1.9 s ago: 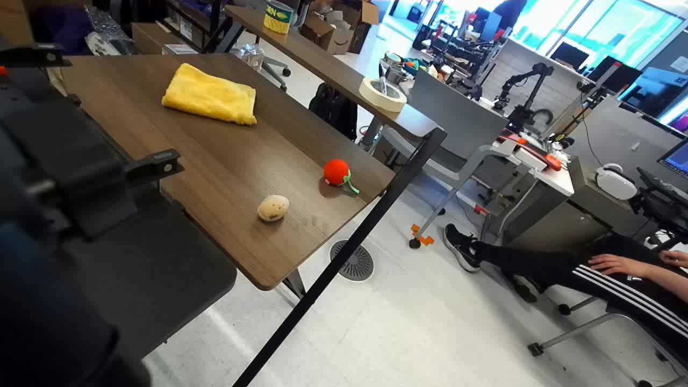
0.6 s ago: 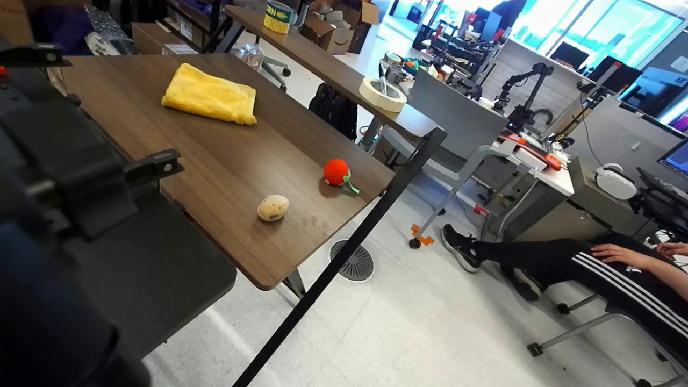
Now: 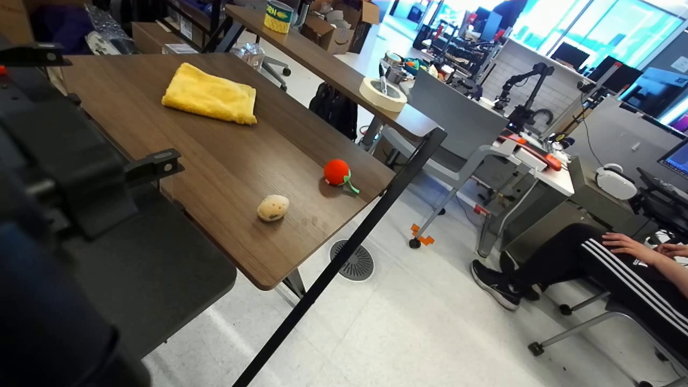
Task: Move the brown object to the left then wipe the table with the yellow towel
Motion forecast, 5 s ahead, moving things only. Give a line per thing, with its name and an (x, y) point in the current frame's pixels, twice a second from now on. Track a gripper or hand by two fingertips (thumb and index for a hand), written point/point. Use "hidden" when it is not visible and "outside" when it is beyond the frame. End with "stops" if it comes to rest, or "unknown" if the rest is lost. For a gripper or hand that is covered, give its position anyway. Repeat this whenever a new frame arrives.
gripper: outside outside outside outside (278, 104)/(234, 66) (313, 219)/(282, 176) (309, 221)/(279, 181) (290, 229)/(263, 190) (302, 222)/(275, 186) (299, 224)/(272, 188) (296, 226)/(269, 189)

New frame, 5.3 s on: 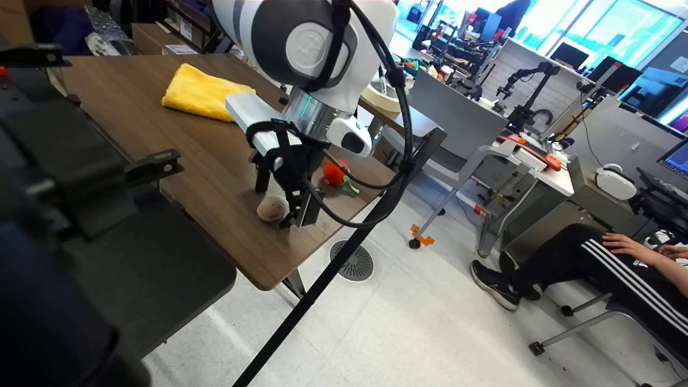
brown potato: (273, 207) (261, 200) (237, 198) (234, 198) (235, 199) (225, 197) (217, 192) (205, 144) (166, 60) (119, 47) (129, 60)
human hand on the right: (658, 249)/(663, 257) (658, 249)/(663, 257) (668, 251)/(673, 261) outside outside outside outside (677, 256)/(682, 263) stops
gripper: (282, 230)/(258, 196) (270, 219)/(259, 205) (260, 219)/(257, 216) (271, 221)/(251, 200) (255, 216)/(222, 184) (236, 214)/(213, 192) (226, 205)/(219, 198) (213, 156)/(207, 151) (174, 73)/(167, 67) (124, 61)/(116, 55) (147, 78)/(140, 73)

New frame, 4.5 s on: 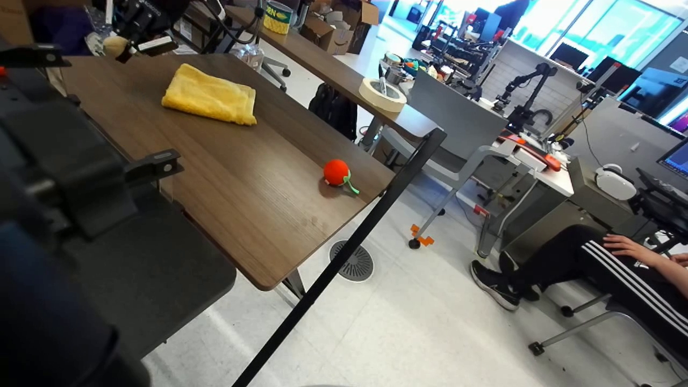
brown potato: (116, 46) (130, 61) (143, 76) (123, 81) (111, 83) (115, 71) (121, 57) (141, 71) stops
gripper: (122, 60)/(115, 55) (150, 81)/(142, 77) (155, 89)/(147, 87) (125, 85)/(115, 82) (120, 88)/(110, 86) (124, 75)/(114, 72) (132, 59)/(119, 55) (151, 57)/(110, 43) (216, 52)/(175, 32) (220, 78)/(182, 57) (231, 102)/(198, 81)

